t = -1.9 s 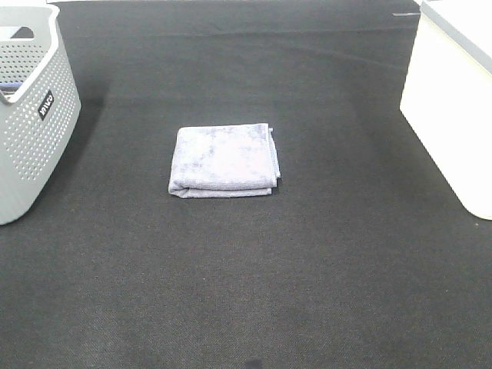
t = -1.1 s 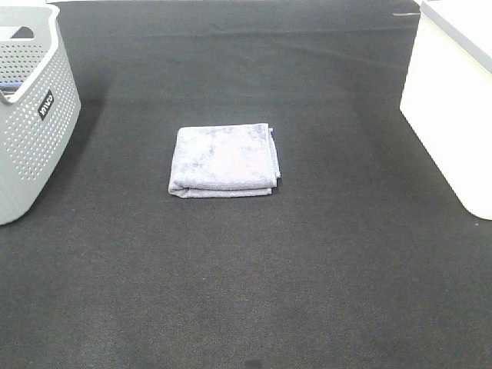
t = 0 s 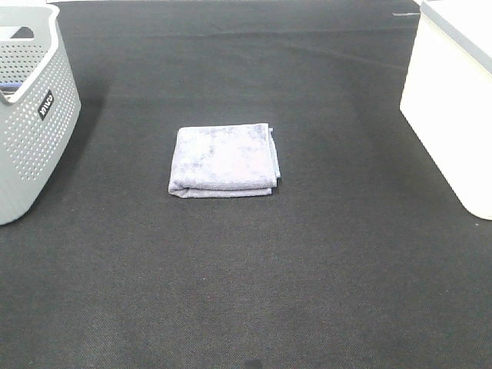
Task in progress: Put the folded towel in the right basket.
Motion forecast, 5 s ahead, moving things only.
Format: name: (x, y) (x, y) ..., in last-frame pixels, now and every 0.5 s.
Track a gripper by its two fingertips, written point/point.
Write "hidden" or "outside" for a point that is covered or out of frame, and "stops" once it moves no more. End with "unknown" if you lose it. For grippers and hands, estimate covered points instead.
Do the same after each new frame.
black robot gripper: outside outside outside outside outside outside outside (280, 106)/(321, 117) (273, 123)/(309, 139) (257, 139)/(287, 157) (251, 158)/(266, 163)

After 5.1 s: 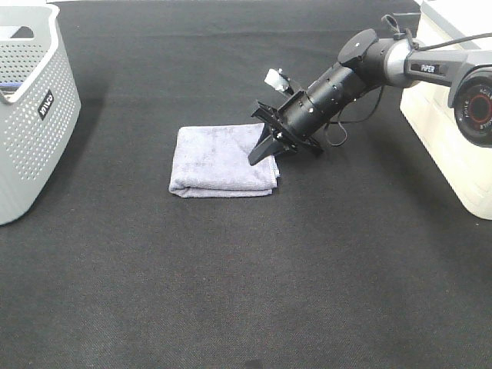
folded lavender towel: (224, 160) (272, 98) (366, 17) (481, 11) hidden hidden hidden hidden hidden hidden hidden
black robot gripper: (251, 163)/(261, 164) (273, 76)/(279, 78) outside outside outside outside outside outside outside outside outside

